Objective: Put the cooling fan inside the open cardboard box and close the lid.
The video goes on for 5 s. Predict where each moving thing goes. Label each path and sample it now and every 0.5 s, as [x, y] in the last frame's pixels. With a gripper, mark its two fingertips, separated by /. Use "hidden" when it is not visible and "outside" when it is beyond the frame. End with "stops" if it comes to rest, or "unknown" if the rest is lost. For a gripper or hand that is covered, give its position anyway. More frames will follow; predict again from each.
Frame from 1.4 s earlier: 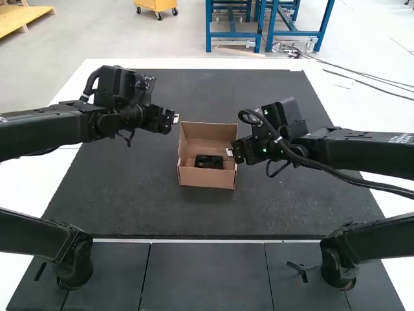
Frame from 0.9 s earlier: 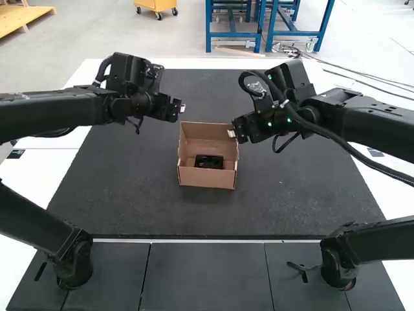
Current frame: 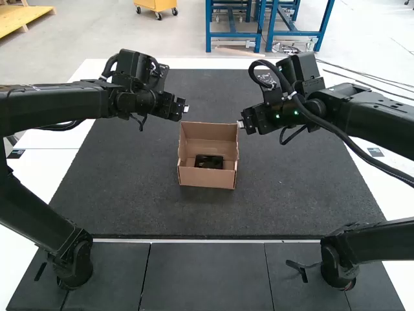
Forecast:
brown cardboard box: [208, 155] [208, 155] [208, 158] [208, 162] stops
left gripper: [188, 110]/[187, 106] [192, 120]/[191, 116] [202, 126]/[201, 122] [204, 135]/[203, 131] [204, 145]/[204, 141] [203, 151]/[203, 146] [201, 155]/[201, 150] [200, 158]/[200, 153] [199, 161]/[199, 157] [199, 161]/[199, 156] [188, 132]/[187, 126]

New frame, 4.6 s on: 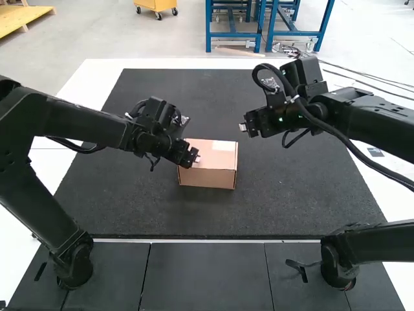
left gripper: [199, 161]/[199, 156] [185, 122]/[183, 116] [161, 89]/[140, 85] [137, 79]/[99, 77] [115, 90]/[72, 85] [106, 106]/[60, 97] [118, 119]/[79, 115] [121, 130]/[85, 126] [122, 135]/[86, 131] [123, 141]/[88, 136] [124, 144]/[89, 139]
right gripper: [240, 129]/[241, 124] [242, 119]/[245, 115] [260, 103]/[276, 101] [286, 98]/[317, 100] [301, 114]/[336, 117] [302, 128]/[333, 133] [301, 133]/[332, 136] [307, 129]/[338, 133] [312, 134]/[343, 140] [317, 139]/[348, 146] [320, 141]/[351, 150]

